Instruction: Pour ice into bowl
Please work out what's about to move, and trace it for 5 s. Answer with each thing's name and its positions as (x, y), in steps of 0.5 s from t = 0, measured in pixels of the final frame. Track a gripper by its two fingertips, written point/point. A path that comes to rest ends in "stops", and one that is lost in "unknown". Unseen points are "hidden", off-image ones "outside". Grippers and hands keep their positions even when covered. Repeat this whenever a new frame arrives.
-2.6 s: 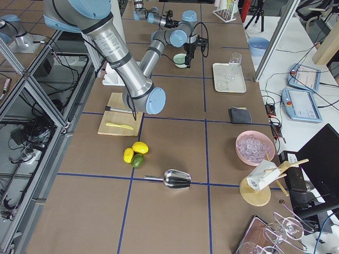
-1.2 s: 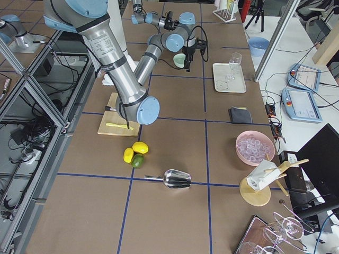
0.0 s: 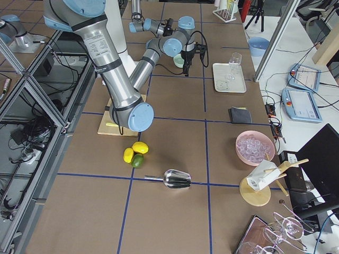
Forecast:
robot's left gripper: (187, 37)/(185, 43) (186, 43)/(184, 49) (186, 44)/(184, 51) (188, 41)/(186, 49) (189, 39)/(186, 48) (191, 38)/(188, 46) (192, 37)/(189, 44) (192, 37)/(190, 42) stops

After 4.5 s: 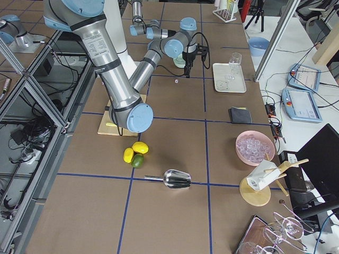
robot's left gripper: (193, 36)/(190, 40) (193, 36)/(190, 40) (193, 35)/(191, 39) (192, 33)/(190, 38) (191, 27)/(189, 33) (189, 18)/(187, 24) (187, 12)/(186, 18) (187, 11)/(185, 18) (186, 13)/(184, 21) (185, 15)/(183, 23) (185, 16)/(183, 23)

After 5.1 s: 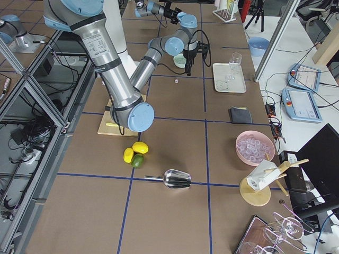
light blue cup: (182, 17) (182, 17) (182, 19) (182, 20) (182, 22) (181, 23) (181, 23) (180, 24) stops
robot's left gripper: (185, 17)/(183, 23) (185, 17)/(183, 22) (184, 18)/(183, 22) (184, 21)/(183, 24) (184, 23)/(182, 27) (183, 24)/(182, 28) (183, 25)/(181, 29) (182, 24)/(180, 30) (181, 26)/(179, 31) (181, 24)/(178, 30) (179, 22)/(176, 27)

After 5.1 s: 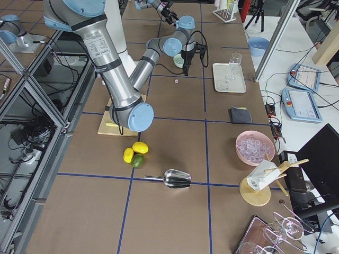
light green bowl: (182, 60) (182, 60) (182, 60) (182, 60) (182, 60) (182, 60) (182, 58) (183, 55) (188, 57) (189, 70) (187, 93)
robot's left gripper: (179, 22)/(175, 26) (174, 21)/(170, 25) (169, 19)/(165, 22) (169, 19)/(165, 22) (169, 19)/(165, 22) (168, 17)/(165, 19) (173, 12)/(168, 15) (183, 4)/(178, 9) outside/(190, 3) outside outside
robot's right gripper: (189, 65)/(186, 76) (185, 66)/(182, 76) (183, 65)/(181, 74) (185, 63)/(183, 72) (183, 61)/(181, 69) (181, 62)/(180, 69) (179, 66)/(179, 67) (182, 60)/(182, 61) (187, 59)/(187, 60) (193, 74)/(193, 74) (194, 97)/(194, 98)

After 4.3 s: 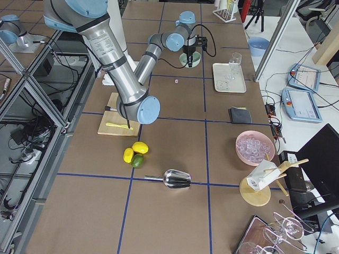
light green bowl: (190, 59) (188, 82) (186, 105) (184, 122) (181, 136) (180, 142) stops
robot's right gripper: (190, 66)/(190, 66) (195, 84)/(195, 85) (190, 113)/(190, 114) (182, 130)/(183, 131) (179, 145)/(179, 146) (181, 148)/(180, 153) (188, 140)/(187, 154) (193, 147)/(195, 164) (188, 154)/(191, 172) (183, 155)/(184, 175) (184, 156)/(186, 176)

